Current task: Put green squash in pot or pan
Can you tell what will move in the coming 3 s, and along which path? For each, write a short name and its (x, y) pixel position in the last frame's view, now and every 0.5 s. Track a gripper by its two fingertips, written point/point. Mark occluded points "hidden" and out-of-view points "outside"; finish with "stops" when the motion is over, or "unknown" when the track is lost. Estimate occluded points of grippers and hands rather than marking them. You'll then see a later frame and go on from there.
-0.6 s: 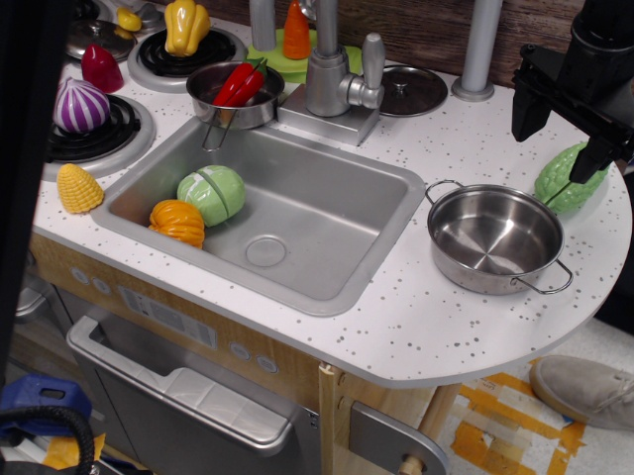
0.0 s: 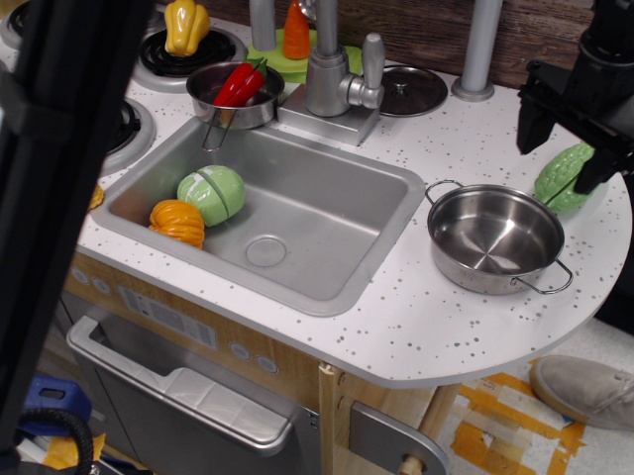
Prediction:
bumpy green squash: (572, 178) (572, 178) (570, 177) (566, 180) (540, 127) (514, 159) (498, 178)
black robot gripper: (523, 151)/(580, 192) (539, 163)/(595, 199) (532, 178)/(588, 212) (526, 186)/(579, 217) (495, 137)/(546, 170) (467, 168)/(523, 203) (450, 187)/(509, 223)

